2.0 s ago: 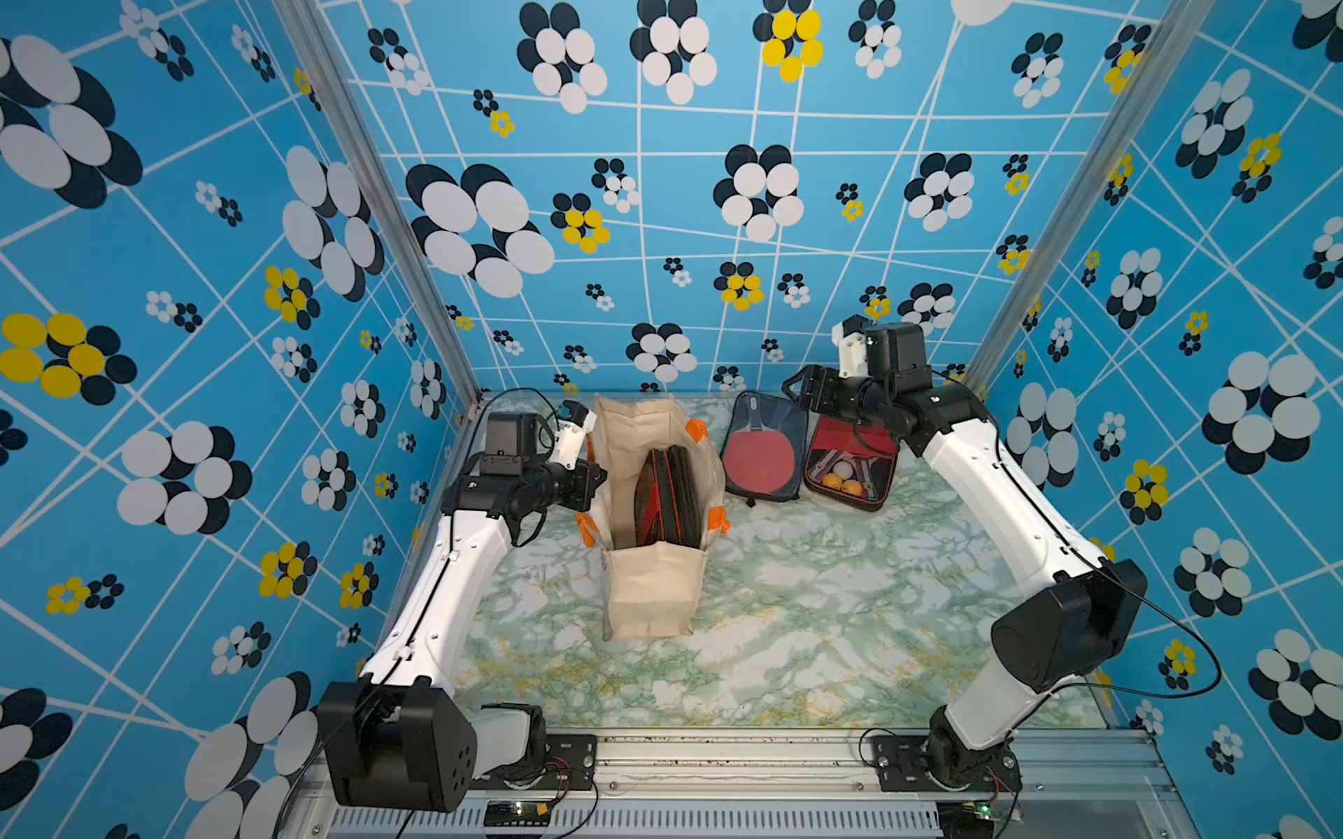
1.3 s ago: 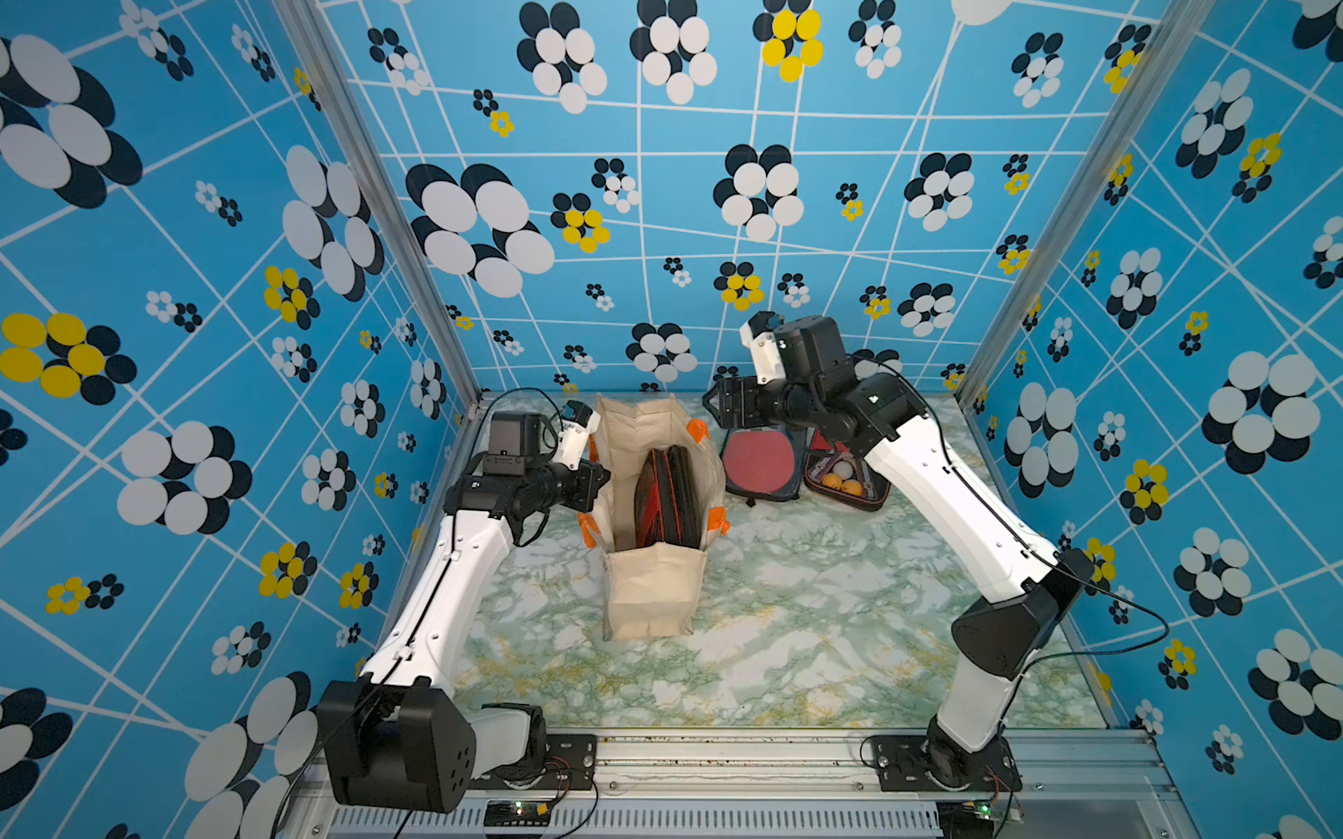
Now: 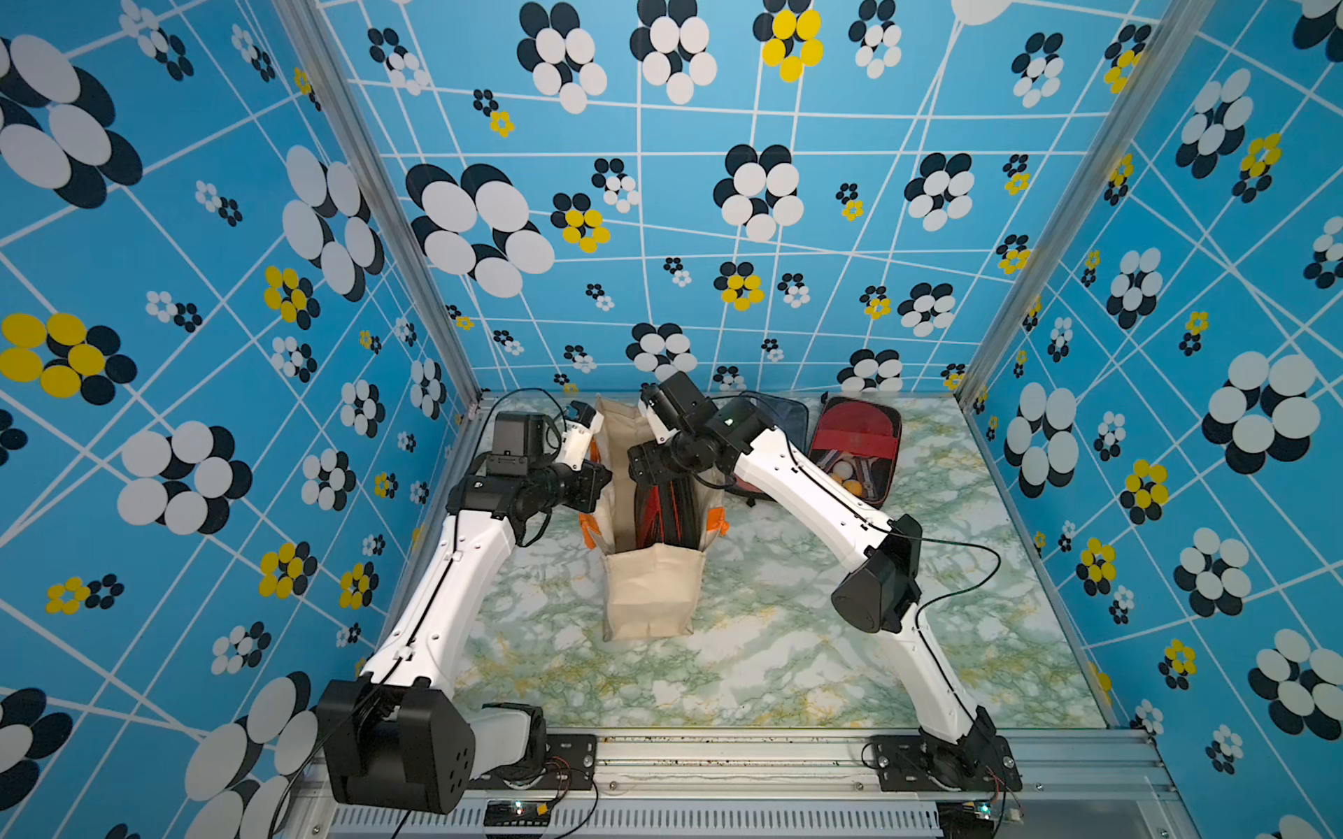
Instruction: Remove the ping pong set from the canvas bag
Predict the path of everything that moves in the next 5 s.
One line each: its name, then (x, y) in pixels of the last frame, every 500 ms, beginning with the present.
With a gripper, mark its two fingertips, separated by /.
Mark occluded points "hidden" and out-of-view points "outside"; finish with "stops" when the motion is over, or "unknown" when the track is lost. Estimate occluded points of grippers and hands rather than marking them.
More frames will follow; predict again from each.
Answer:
red ping pong set with balls: (655, 508) (655, 508) (655, 508) (652, 508) (648, 508) (644, 508) (640, 503) (634, 476) (637, 435) (640, 394) (657, 352)
robot's right gripper: (632, 474)/(673, 461) (636, 477)/(676, 464) (634, 486)/(672, 473) (617, 517)/(646, 504) (627, 521)/(639, 517) (627, 517)/(640, 512) (629, 503)/(642, 498) (629, 465)/(643, 460) (632, 436)/(647, 431) (637, 392)/(653, 388) (654, 350)/(672, 346)

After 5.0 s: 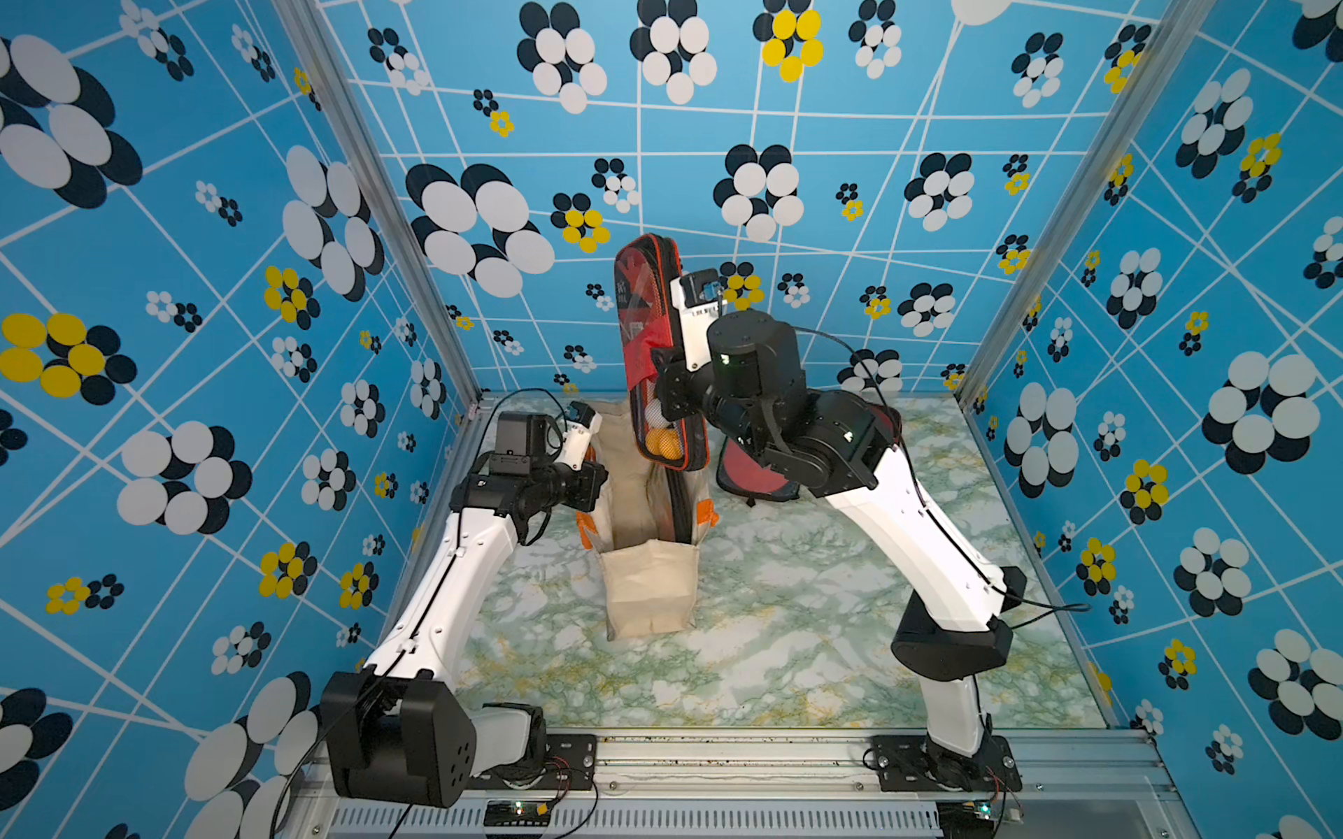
red ping pong set with balls: (657, 352) (716, 336) (749, 369) (787, 414) (797, 471) (784, 512) (771, 532) (758, 552) (751, 563) stops
robot's right gripper: (654, 350)/(672, 346) (711, 335)/(730, 330) (745, 370)/(764, 365) (789, 402)/(807, 399) (795, 465)/(810, 466) (781, 501)/(794, 503) (769, 529)/(781, 532) (763, 544)/(773, 549) (762, 549)/(772, 554) (757, 550)/(766, 554) (761, 561)/(775, 569)

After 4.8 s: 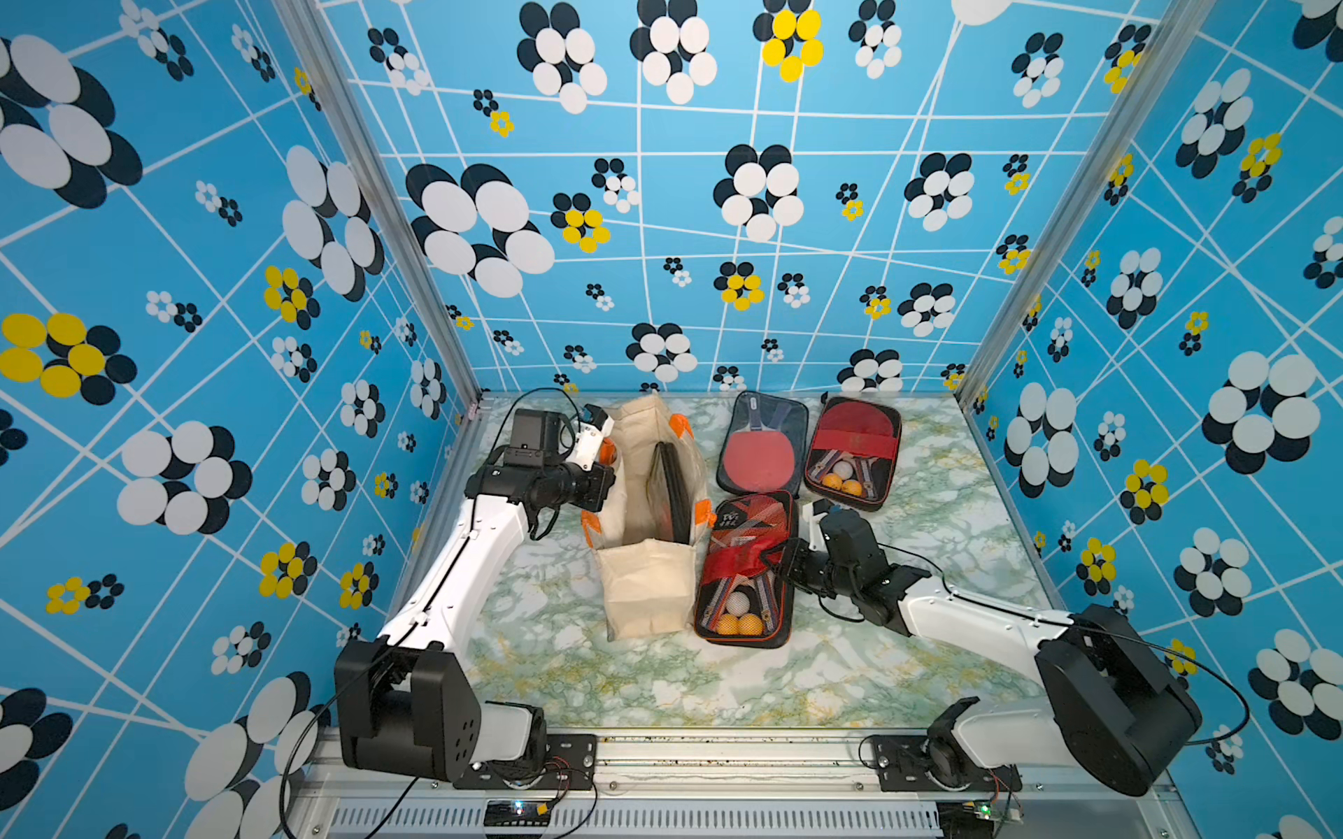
robot's right gripper: (761, 557)/(773, 564) (768, 574)/(789, 586) (781, 577)/(809, 590) (786, 509)/(820, 522) (737, 467)/(775, 473) (686, 441)/(725, 443) (643, 435)/(682, 433) (632, 463)/(672, 458) (637, 468)/(678, 458) (648, 482)/(688, 470) (648, 498)/(686, 485)

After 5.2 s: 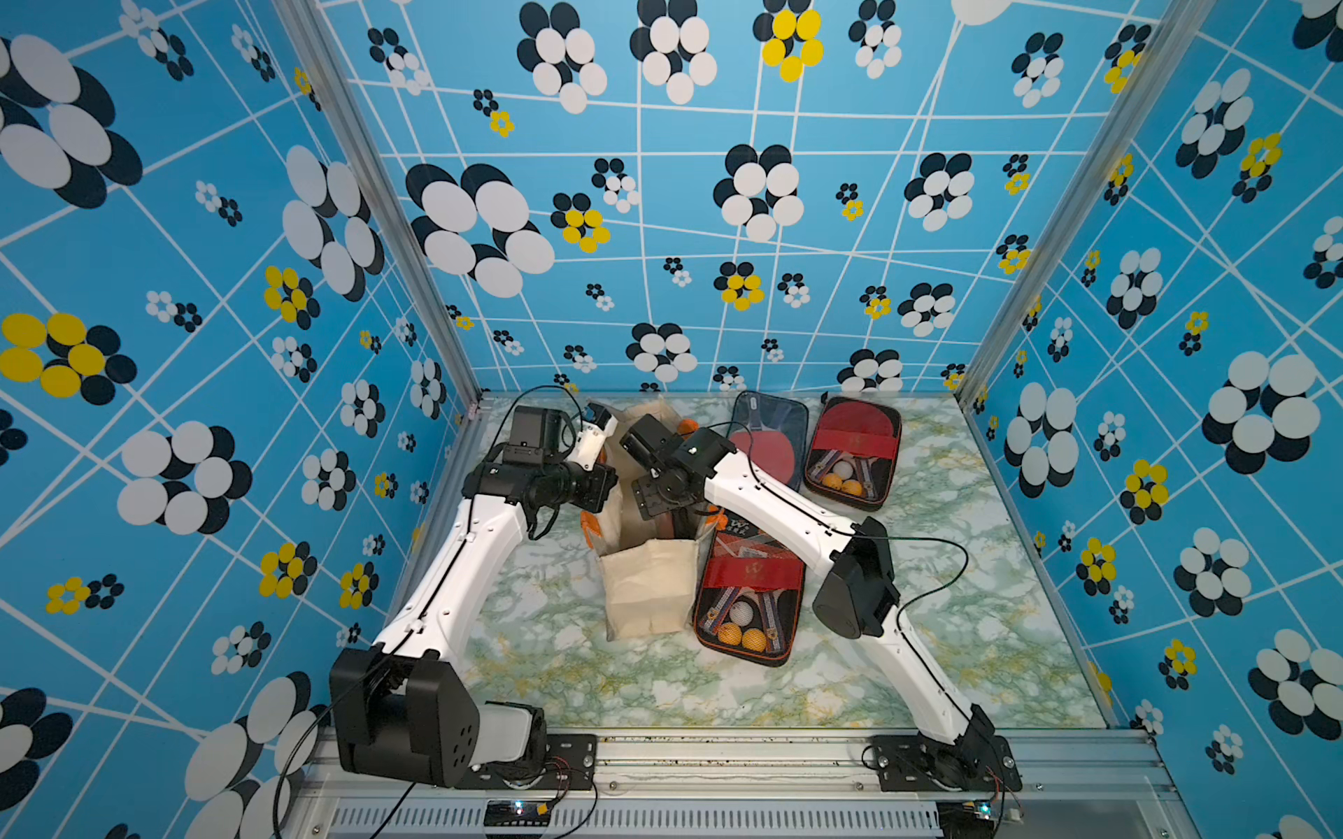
black-edged clear case with red paddles: (676, 501) (674, 501) (667, 501) (662, 500) (660, 492) (657, 479) (654, 461) (657, 436) (675, 411) (705, 381) (739, 376)
robot's right gripper: (647, 504)/(685, 491) (647, 503)/(667, 497) (651, 500)/(660, 498) (649, 500)/(657, 497) (646, 492)/(654, 489) (647, 470)/(655, 467) (647, 437)/(651, 436) (654, 413)/(658, 412) (673, 382)/(677, 381) (704, 350)/(709, 349) (737, 344)/(742, 343)

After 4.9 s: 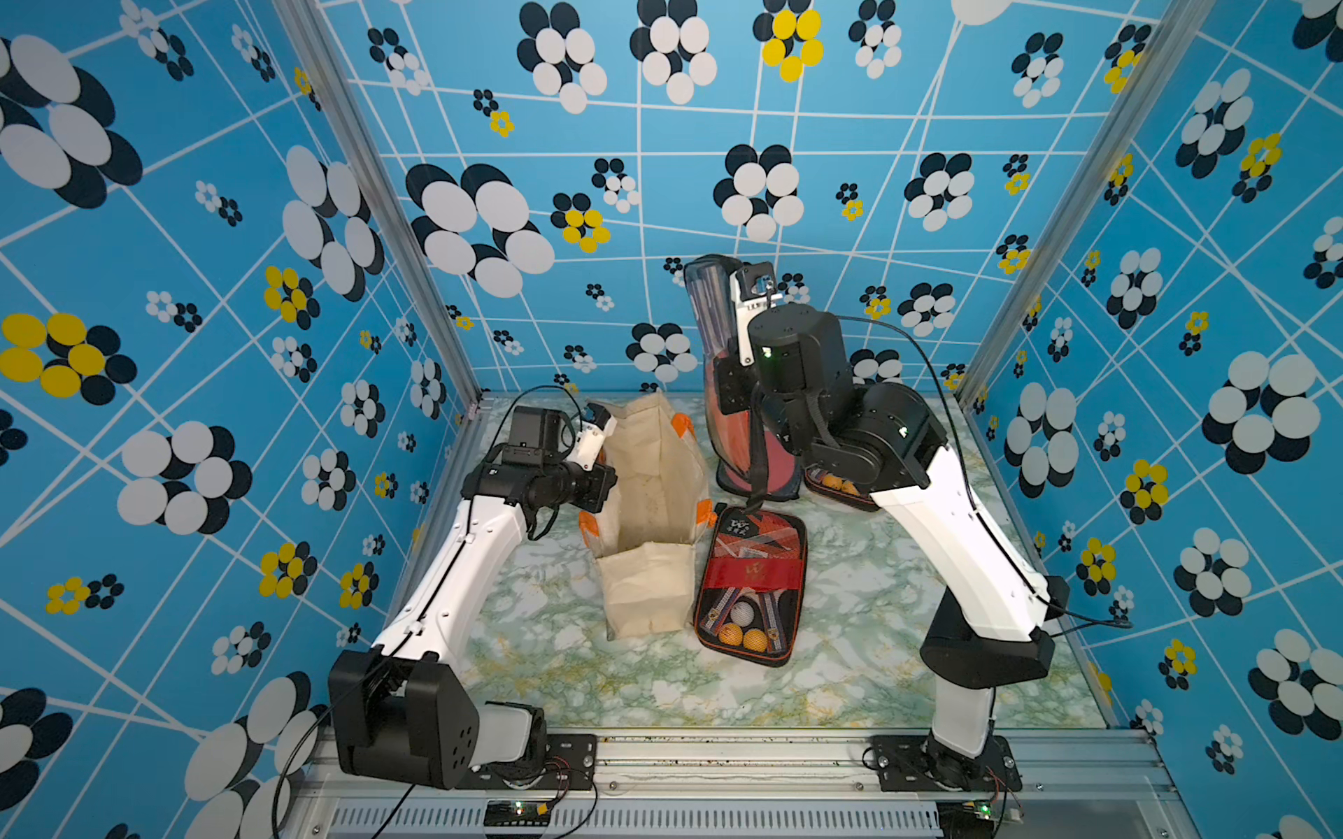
black-edged clear case with red paddles: (732, 371) (766, 395) (800, 420) (827, 449) (842, 486) (857, 523) (861, 552) (852, 576) stops
robot's right gripper: (731, 342)/(735, 341) (764, 351)/(769, 350) (804, 381)/(809, 380) (831, 417)/(835, 416) (837, 453)/(841, 453) (871, 489)/(875, 489) (873, 519)/(876, 519) (862, 546)/(865, 547) (866, 551)/(872, 554) (869, 554)/(880, 559) (867, 552)/(884, 561)

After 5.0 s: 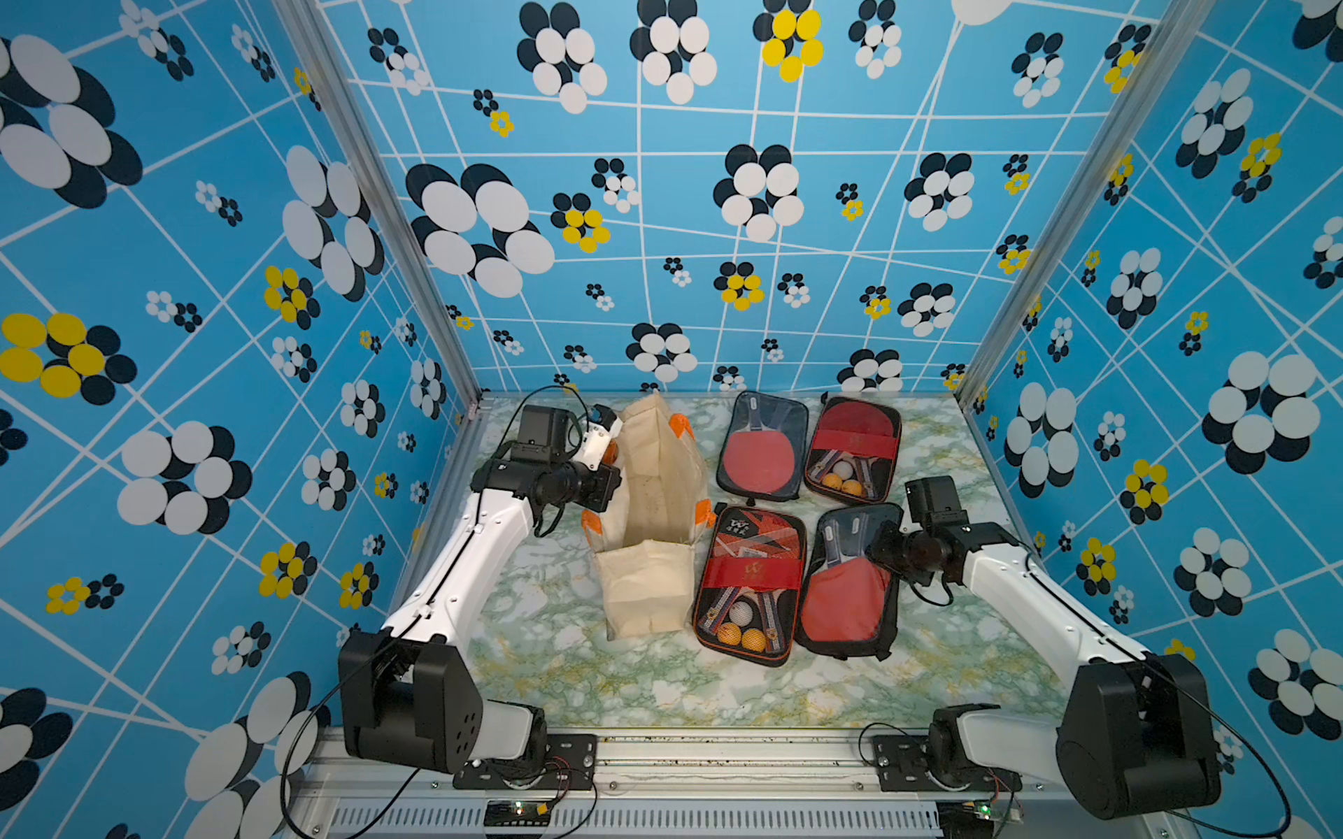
beige canvas bag with orange handles: (648, 518) (648, 518) (648, 518) (646, 514) (643, 490) (661, 450) (663, 438) stops
robot's left gripper: (619, 481)/(620, 482) (619, 481)/(619, 482) (618, 481)/(619, 481) (615, 477)/(616, 477) (618, 450)/(619, 450) (636, 408)/(637, 408) (630, 381)/(657, 395) (529, 368)/(570, 375) (523, 460)/(567, 458) (544, 491)/(588, 492) (555, 491)/(598, 495)
robot's right gripper: (867, 552)/(884, 561) (871, 557)/(898, 574) (873, 563)/(903, 583) (878, 555)/(917, 581) (884, 543)/(927, 570) (881, 542)/(927, 568) (876, 530)/(926, 557) (871, 503)/(924, 524) (865, 488)/(921, 502) (872, 492)/(928, 498) (869, 512)/(923, 511)

